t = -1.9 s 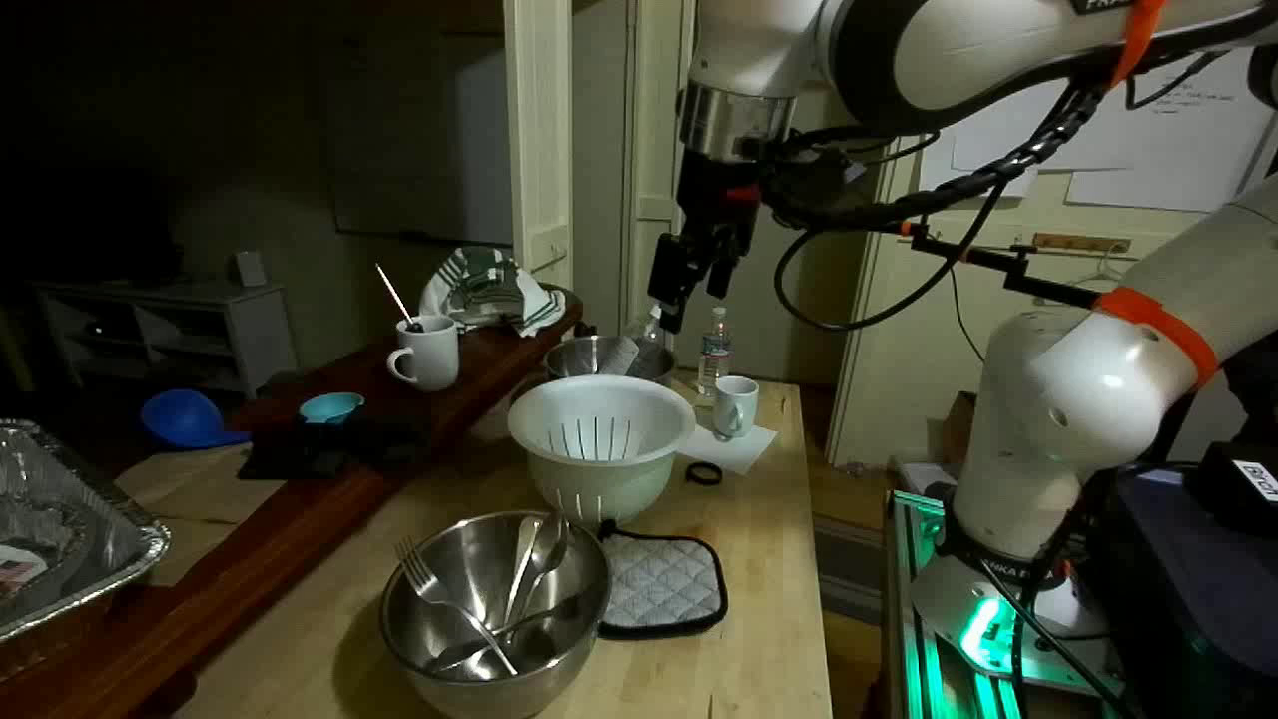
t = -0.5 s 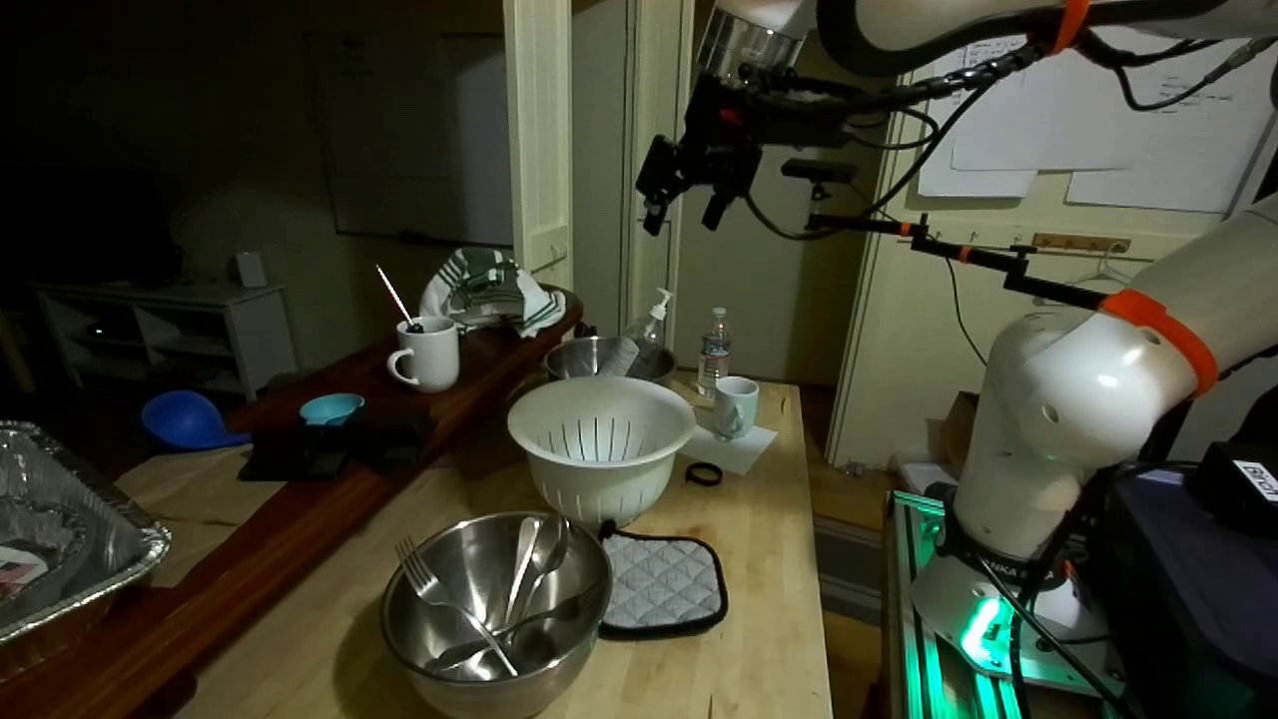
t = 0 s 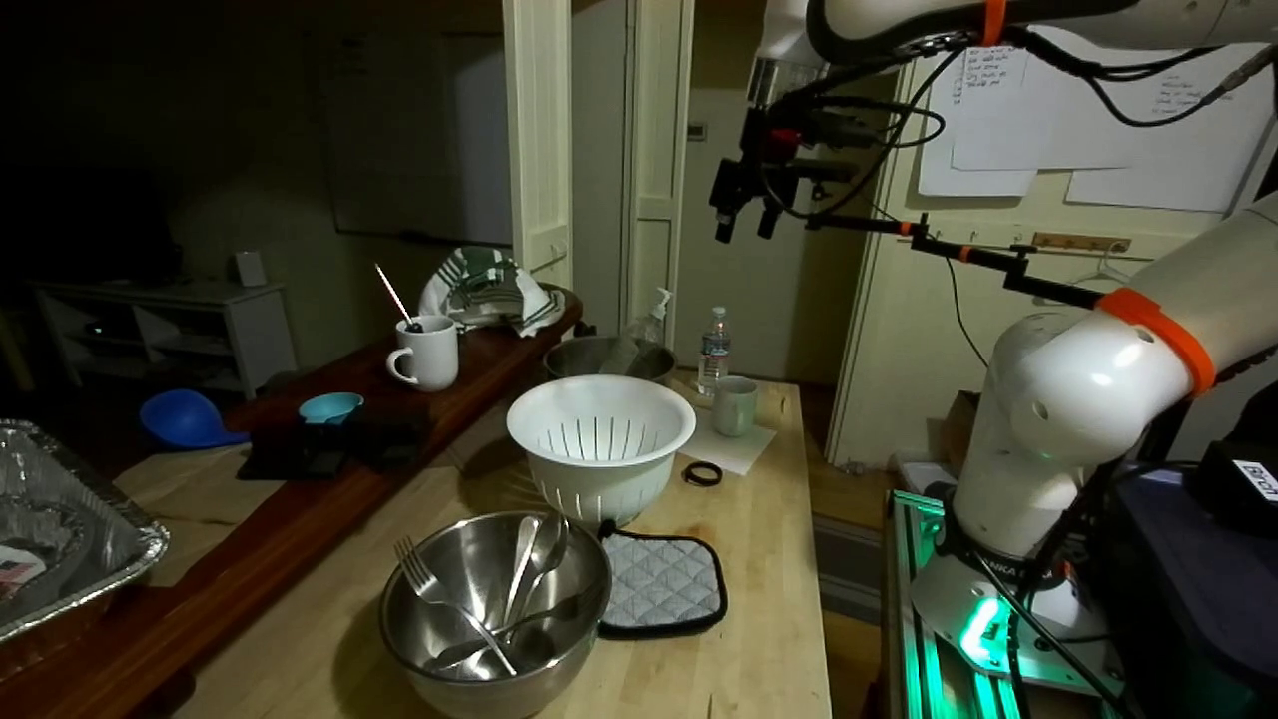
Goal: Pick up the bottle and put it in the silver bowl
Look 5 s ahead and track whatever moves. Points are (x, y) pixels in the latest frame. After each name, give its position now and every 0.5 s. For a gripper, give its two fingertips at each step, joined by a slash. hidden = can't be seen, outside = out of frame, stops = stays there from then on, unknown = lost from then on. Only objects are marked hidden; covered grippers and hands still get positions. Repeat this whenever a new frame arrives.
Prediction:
gripper: (762, 238)/(724, 243) (764, 238)/(727, 244) (798, 246)/(773, 258) (795, 243)/(772, 249) (777, 252)/(752, 255) (770, 247)/(757, 253) (752, 258)/(737, 267) (738, 269)/(724, 280) (726, 297)/(714, 308) stops

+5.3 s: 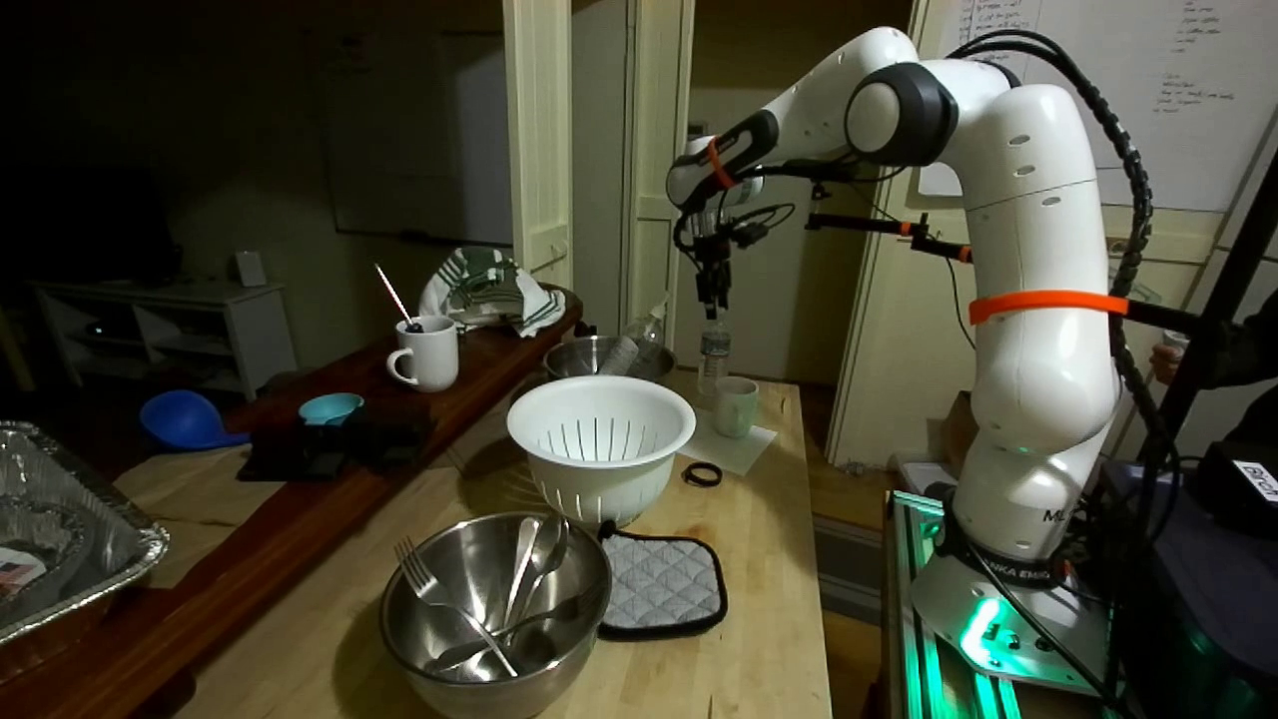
clear plastic water bottle: (715, 352) (713, 352) (717, 348) (725, 332) (724, 304) (703, 296) (683, 287) (656, 287) (625, 306) (614, 332) (607, 350)
gripper: (724, 309)/(714, 318) (719, 315)/(714, 319) (722, 313)/(717, 317) (730, 291)/(727, 296) (730, 252)/(731, 259) (704, 234)/(709, 240) (674, 231)/(683, 236) (665, 235)/(674, 239) (624, 253)/(633, 258) (606, 289)/(613, 294) (602, 311)/(609, 314)

